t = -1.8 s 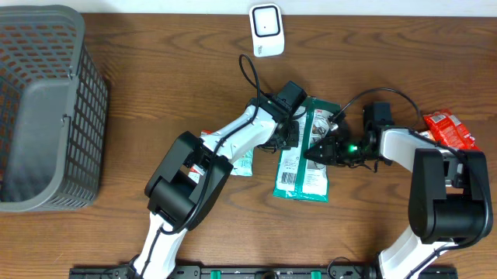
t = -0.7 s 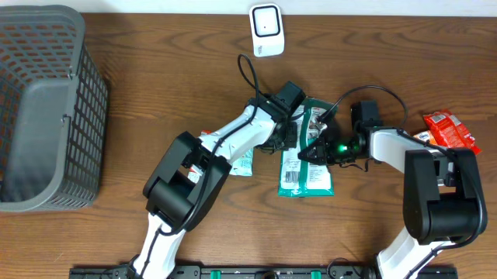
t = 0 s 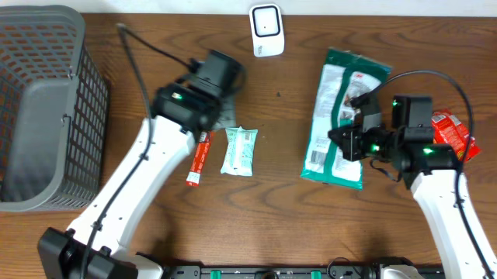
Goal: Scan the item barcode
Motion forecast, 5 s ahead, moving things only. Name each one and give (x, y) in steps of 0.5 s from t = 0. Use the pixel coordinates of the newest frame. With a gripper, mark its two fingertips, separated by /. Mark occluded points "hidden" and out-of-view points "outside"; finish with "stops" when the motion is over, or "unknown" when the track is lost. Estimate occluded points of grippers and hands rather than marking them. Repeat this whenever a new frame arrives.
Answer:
green and white pouch: (345, 119) (351, 56) (306, 33) (267, 15) (249, 14) (235, 15) (235, 24) (235, 29) hidden hidden (353, 93)
robot's left gripper: (207, 112)/(217, 112) (153, 114)/(186, 103) stops
robot's right gripper: (331, 134)/(332, 133) (339, 60)/(341, 59) (286, 12)/(287, 12) outside (252, 14)/(252, 13) (243, 21)/(243, 19) (248, 28)/(248, 27) (248, 40)/(249, 39) (250, 34)/(251, 33) (306, 45)/(307, 43) (346, 105)/(347, 105)

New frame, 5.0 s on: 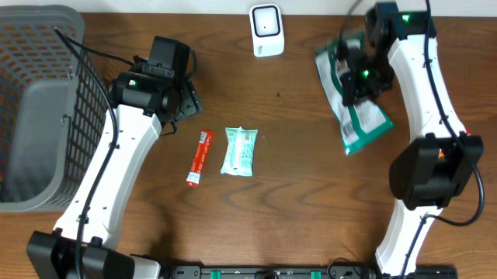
green and white pouch: (353, 93) (352, 117) (351, 126) (351, 126) (370, 129) (396, 135) (406, 140) stops
small orange packet: (426, 146) (426, 146) (426, 146) (426, 146) hidden (439, 152) (447, 157) stops
robot's left gripper: (152, 114)/(187, 103) (152, 114)/(187, 103) (152, 114)/(187, 103) (152, 114)/(187, 103) (152, 114)/(187, 103) (152, 114)/(187, 103) (152, 114)/(187, 103) (152, 114)/(187, 103) (152, 114)/(187, 103) (152, 114)/(187, 103) (162, 130)/(182, 124)
robot's right gripper: (346, 105)/(347, 105) (354, 135)/(374, 132) (340, 113)/(372, 113) (311, 123)/(311, 123) (337, 125)/(339, 125) (371, 130)/(377, 131) (344, 129)/(363, 132) (310, 131)/(328, 136) (305, 127)/(321, 128) (266, 137)/(283, 133) (257, 143)/(274, 140)

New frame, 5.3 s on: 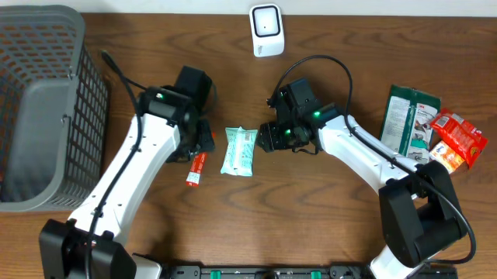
mint wipes packet: (239, 152) (239, 152) (243, 151) (250, 151) stops
robot's left gripper: (180, 153)/(203, 148) (220, 155)/(228, 155) (221, 160)/(228, 160) (237, 167)/(245, 167) (228, 149)/(236, 148) (238, 160)/(245, 159) (238, 161)/(246, 160) (234, 163)/(242, 163) (233, 163)/(241, 163) stops
robot's right gripper: (258, 142)/(276, 140) (260, 142)/(277, 142) (263, 140)/(280, 140) (283, 139)/(300, 142) (283, 142)/(301, 142) (278, 143)/(296, 142) (276, 145)/(295, 142) (263, 155)/(276, 152) (256, 161)/(264, 158) (256, 161)/(260, 159) (258, 161)/(258, 161)

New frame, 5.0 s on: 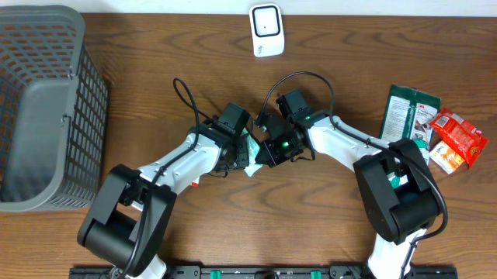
mint wipes packet: (248, 150) (249, 148) (250, 143) (253, 143) (262, 136) (285, 78) (293, 34) (280, 22) hidden (270, 17) (269, 16)
robot's left gripper: (230, 163)/(240, 162) (204, 149)/(227, 145) (147, 143)/(177, 130) (144, 144)/(174, 131) stops
robot's right gripper: (258, 161)/(258, 161) (264, 161)/(264, 161) (270, 155)/(270, 155) (272, 155)/(272, 155) (280, 156)/(280, 156) (296, 110)/(296, 110) (316, 52)/(316, 52) (293, 32)/(293, 32) (297, 26)/(297, 26) (289, 27)/(289, 27) (287, 29)/(287, 29)

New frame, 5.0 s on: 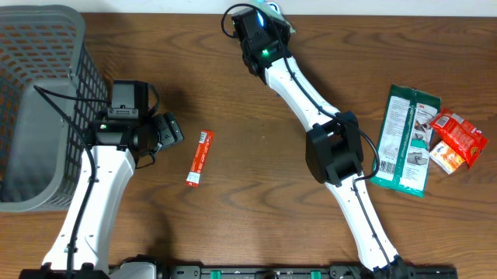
mint wipes packet: (269, 16) (272, 16) hidden (348, 48) (390, 96) (399, 115) (399, 119) stops
robot's right gripper: (287, 28)/(287, 28) (289, 28)/(289, 28) (285, 35)/(285, 35) (364, 67)/(364, 67) (400, 108)/(400, 108) (398, 129)/(420, 136) (373, 124)/(404, 137) (363, 142)/(364, 142) (382, 152)/(385, 153) (364, 147)/(364, 147) (372, 151)/(372, 151)

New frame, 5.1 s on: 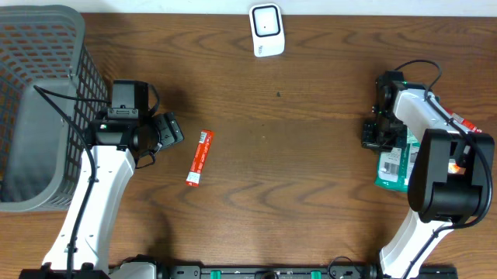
red stick sachet: (200, 158) (200, 158) (200, 158) (200, 158) (204, 158) (210, 157) (219, 153) (237, 151) (261, 152) stops
robot's left gripper: (143, 144)/(174, 130) (143, 144)/(174, 130) (143, 144)/(174, 130) (166, 145)/(175, 141) (184, 159)/(198, 158) (201, 168)/(214, 167) (222, 165)/(235, 165) (231, 166)/(241, 166) (259, 167)/(269, 168) (258, 162)/(263, 162) (259, 161)/(260, 161)
robot's right gripper: (377, 152)/(377, 152) (359, 148)/(362, 149) (326, 138)/(339, 144) (309, 135)/(327, 137) (311, 135)/(330, 136) (311, 135)/(331, 136) (311, 135)/(331, 136) (311, 135)/(331, 136) (311, 135)/(331, 136) (310, 136)/(331, 137) (290, 144)/(308, 143)

